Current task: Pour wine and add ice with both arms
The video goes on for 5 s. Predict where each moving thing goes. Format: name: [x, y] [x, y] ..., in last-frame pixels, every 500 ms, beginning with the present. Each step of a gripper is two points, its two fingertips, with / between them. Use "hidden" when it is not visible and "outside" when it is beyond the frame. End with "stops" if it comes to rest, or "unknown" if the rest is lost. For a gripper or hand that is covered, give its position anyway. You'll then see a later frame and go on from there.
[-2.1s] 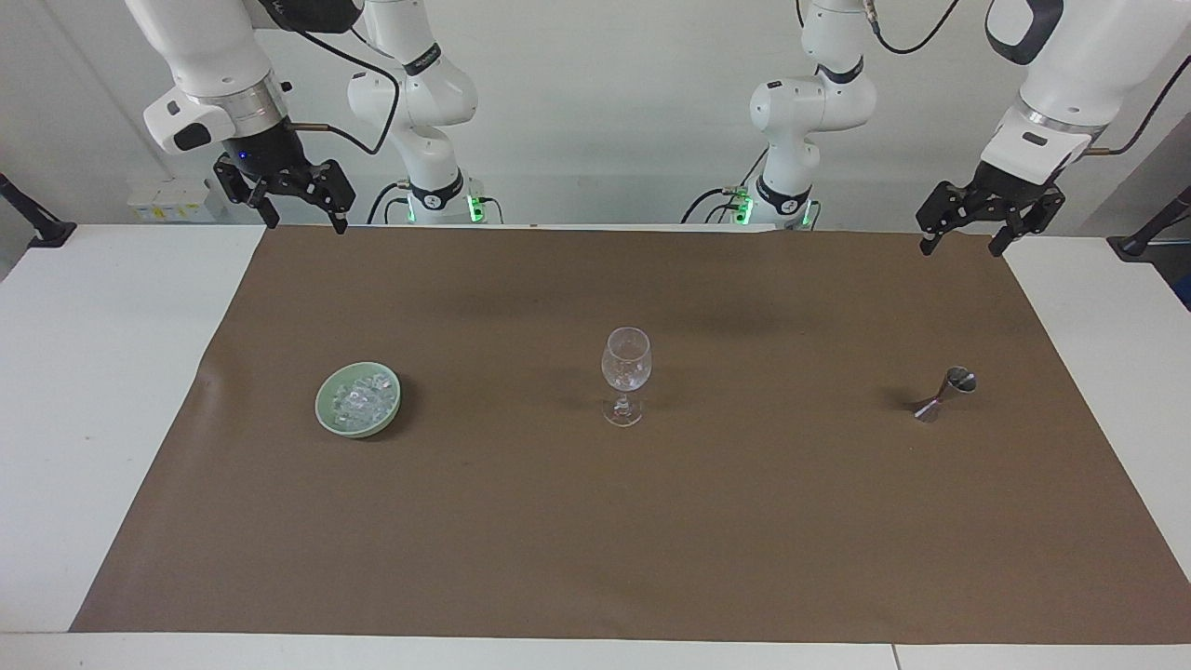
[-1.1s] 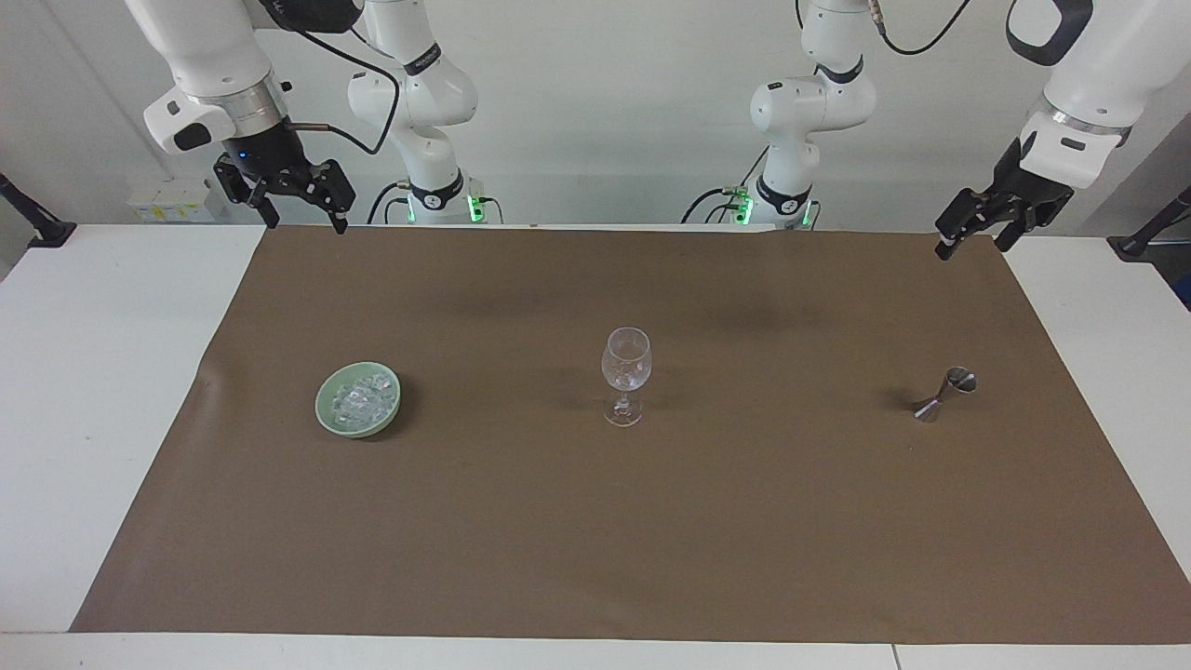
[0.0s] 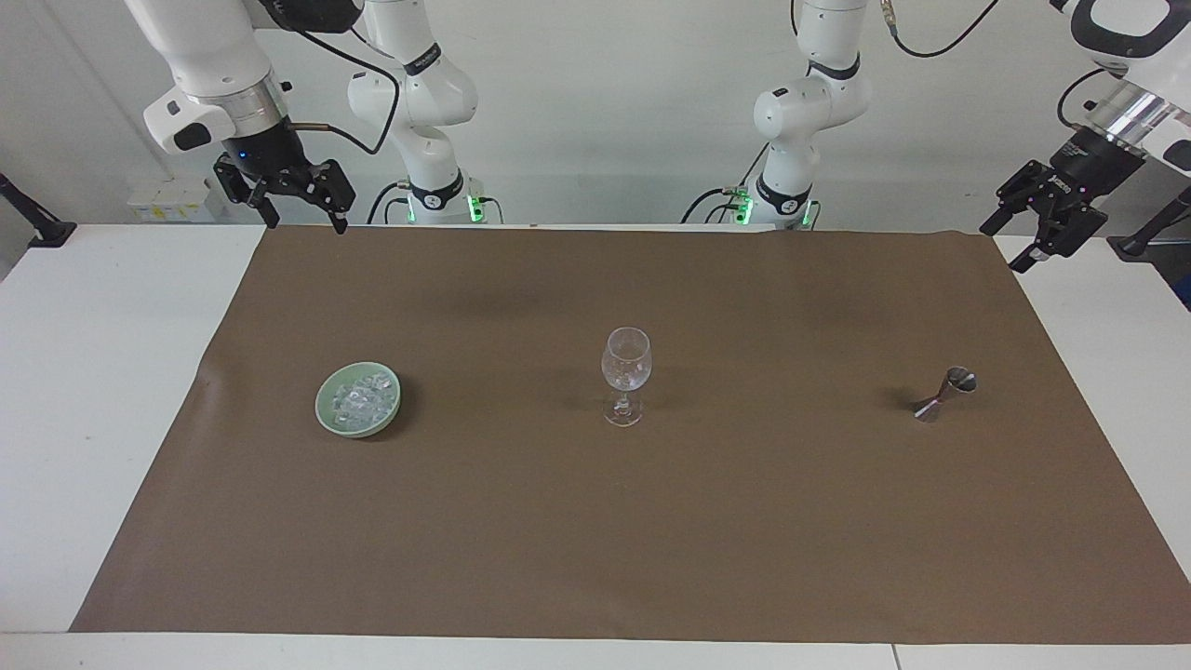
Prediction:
robot's left gripper: [1015, 267]/[987, 234] [1047, 278]/[994, 244] [1055, 298]/[994, 267] [1037, 327]/[981, 296] [1019, 346]/[965, 316] [997, 362]/[945, 332] [984, 380]/[934, 352] [979, 389]/[929, 362] [975, 395]/[926, 368] [971, 397]/[922, 370] [961, 401]/[912, 373]

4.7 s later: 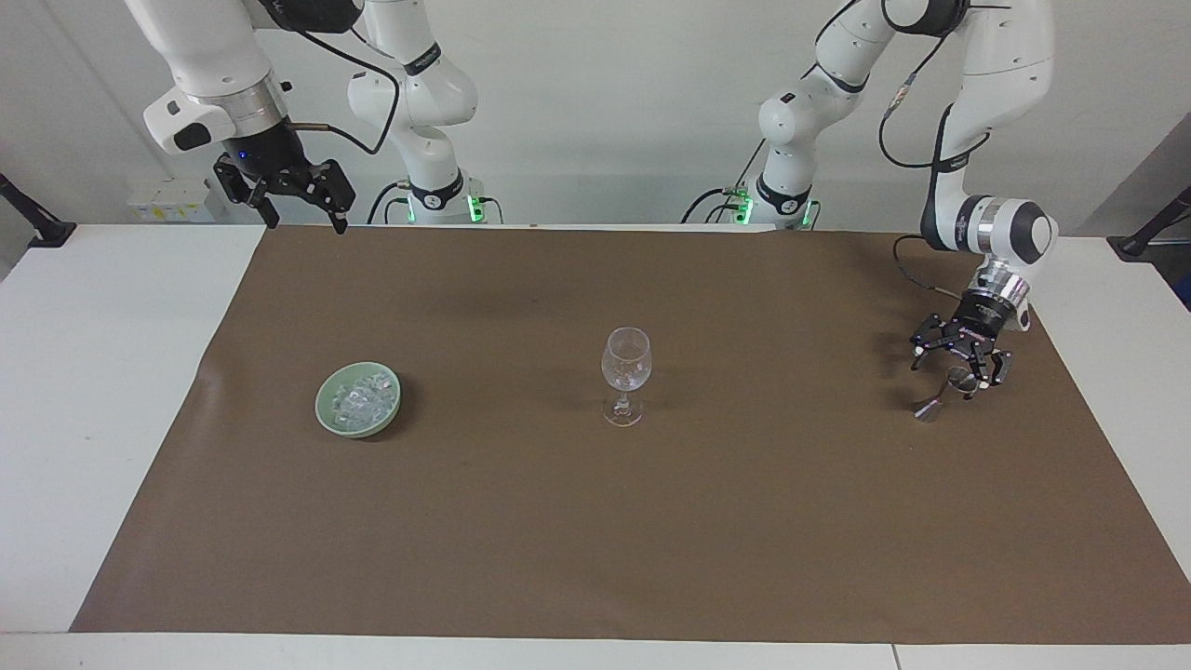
robot's left gripper: [967, 398]/[918, 371] [960, 402]/[911, 375] [967, 404]/[919, 379] [966, 408]/[922, 385] [964, 411]/[922, 389] [962, 412]/[923, 392] [960, 411]/[927, 395] [953, 410]/[931, 399] [947, 408]/[935, 402] [947, 410]/[935, 404] [934, 418]/[921, 412]

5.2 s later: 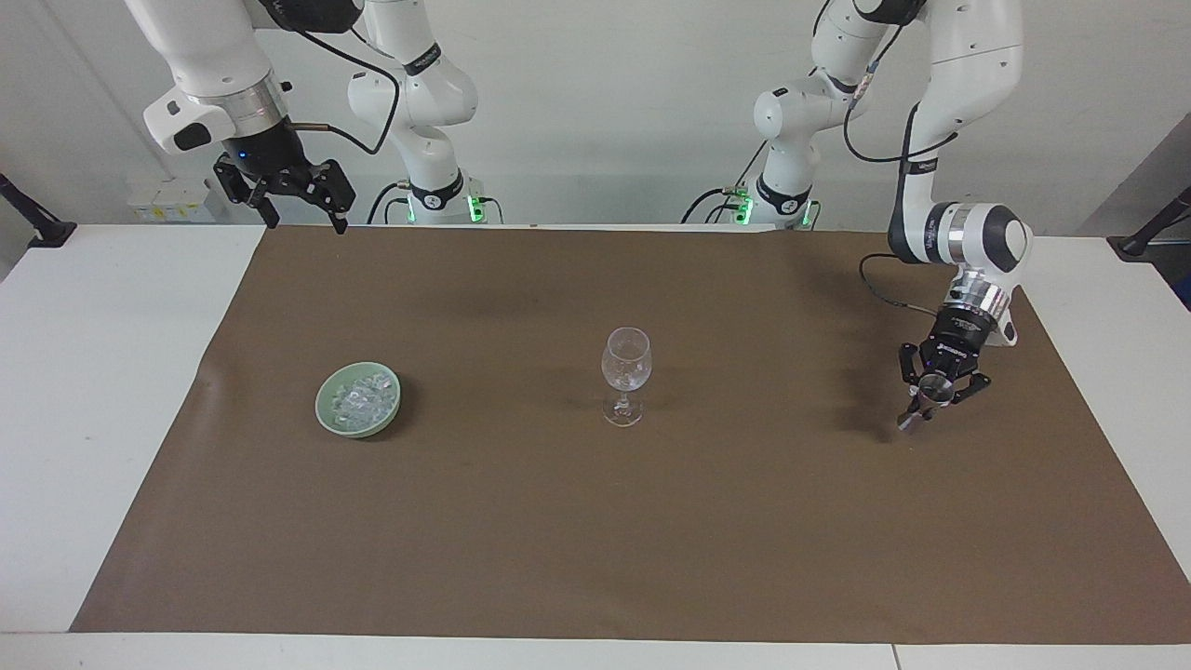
metal jigger: [921, 402] [870, 393] [798, 381] [741, 367] [705, 358] [691, 358] [687, 359] [684, 358] [677, 354] stops
robot's left gripper: [928, 418]/[915, 412] [877, 408]/[863, 403] [799, 399]/[786, 393] [746, 382]/[734, 376] [707, 373]/[696, 367] [693, 372]/[683, 367] [691, 370]/[682, 366] [688, 369]/[680, 365] [680, 367]/[674, 363] stops

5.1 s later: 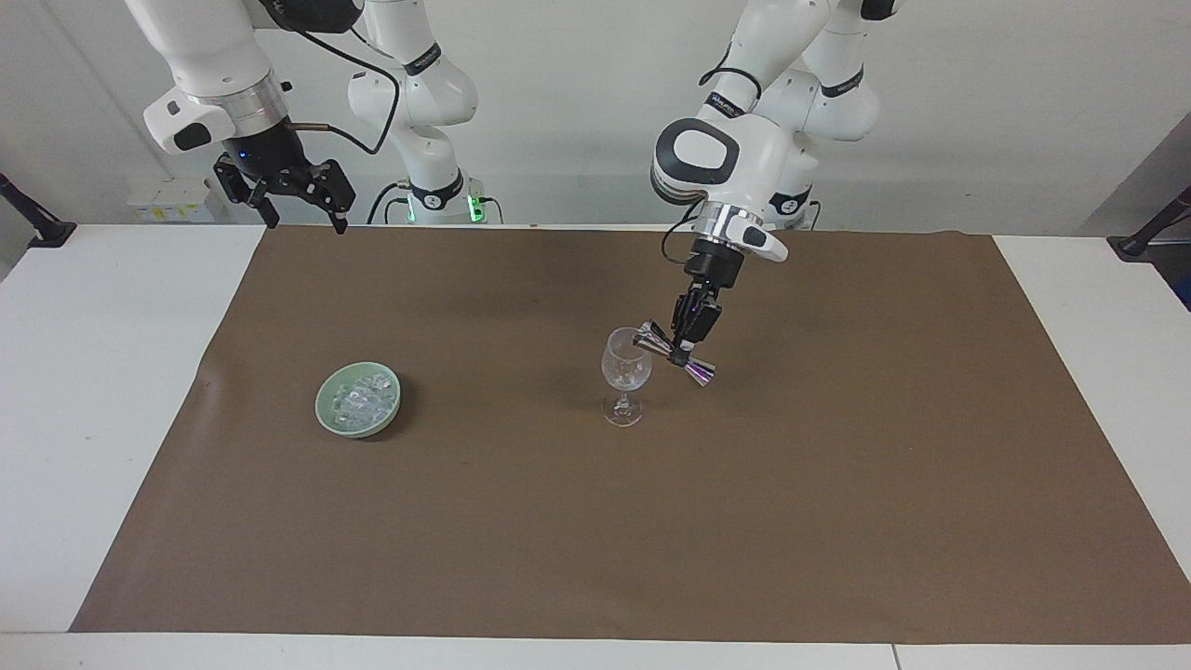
metal jigger: [674, 354] [674, 354] [676, 353] [674, 351] [673, 349] [669, 347] [664, 345] [661, 344] [662, 344] [709, 349] [814, 347]
robot's left gripper: [678, 365]/[674, 363] [676, 364]/[673, 362] [678, 363]/[676, 362] [677, 361]/[676, 360] [676, 359]/[676, 360] [674, 358]/[675, 359] [665, 354]/[669, 356] [663, 353]/[668, 355] [662, 353]/[668, 355] [700, 359]/[702, 360] [822, 360]/[815, 361]

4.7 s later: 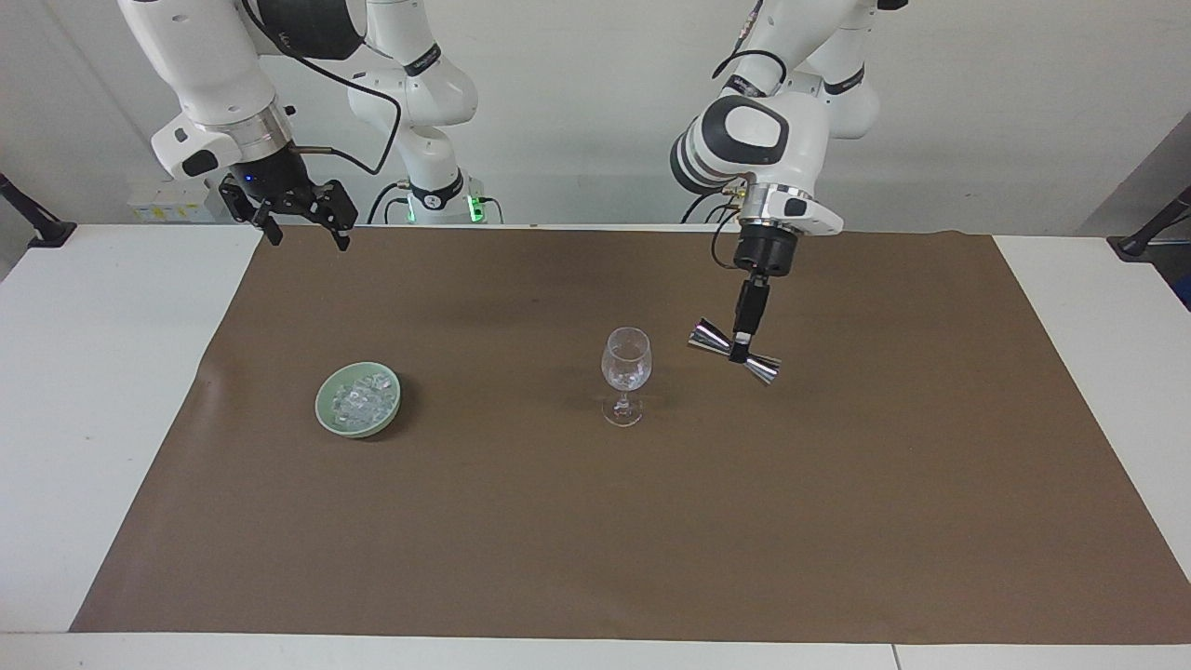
metal jigger: [733, 352] [855, 344] [918, 343] [966, 352] [960, 373] [955, 391] [964, 404] stops
robot's left gripper: [738, 361]/[737, 362] [862, 355]/[852, 355] [935, 355]/[919, 354] [974, 366]/[959, 364] [966, 387]/[953, 384] [963, 407]/[950, 403] [973, 416]/[960, 412] [973, 422]/[960, 418] stops
robot's right gripper: [280, 240]/[343, 245] [280, 241]/[343, 246] [284, 249]/[346, 253] [281, 278]/[347, 272] [290, 337]/[354, 323] [305, 377]/[364, 361] [327, 401]/[375, 387] [328, 402]/[370, 390] [335, 403]/[370, 393] [341, 403]/[371, 394] [349, 401]/[364, 397]

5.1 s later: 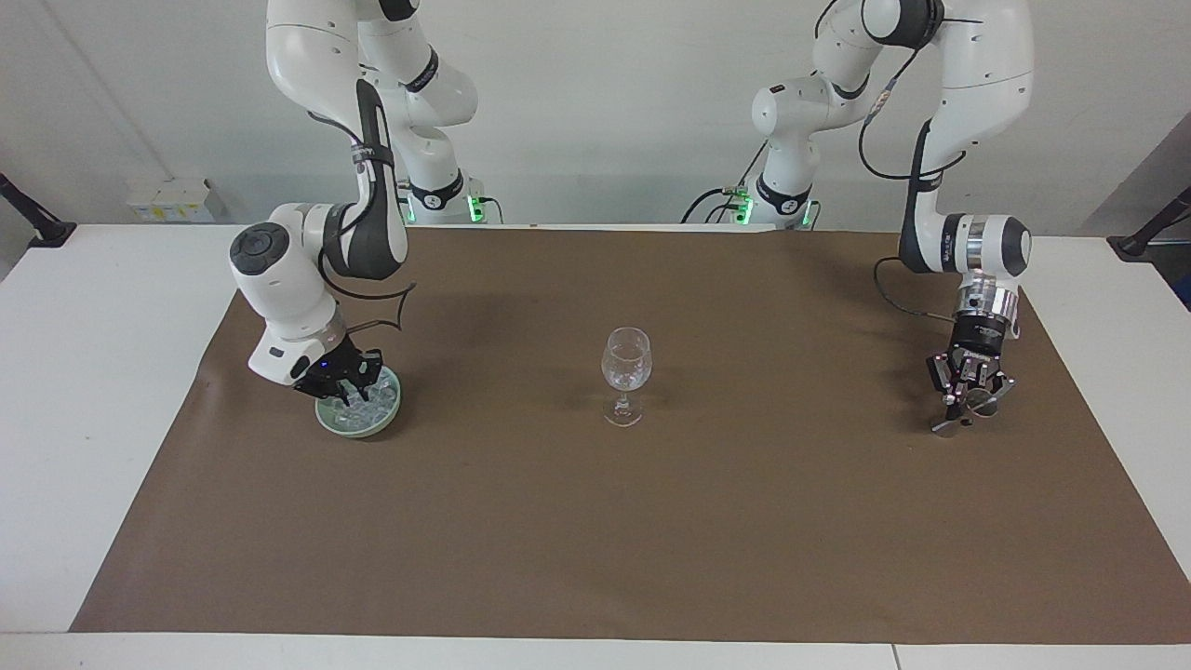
clear ice cube: [355, 398] [354, 389] [362, 363] [411, 331] [498, 311] [574, 309] [618, 328] [626, 337] [629, 337] [632, 363] [627, 372]
robot's left gripper: [967, 425]/[954, 420] [971, 426]/[950, 419] [985, 425]/[940, 411] [993, 424]/[939, 406] [1011, 418]/[953, 400] [1022, 412]/[963, 396] [1027, 401]/[962, 383] [1027, 383]/[957, 362] [986, 367]/[936, 347] [972, 356]/[955, 337] [962, 330]/[985, 313]
robot's right gripper: [349, 401]/[364, 397] [347, 393]/[361, 389] [355, 363]/[371, 362] [405, 330]/[421, 330] [493, 310]/[509, 311] [578, 306]/[594, 306] [617, 332]/[632, 330] [621, 340]/[636, 338] [623, 339]/[638, 337] stops

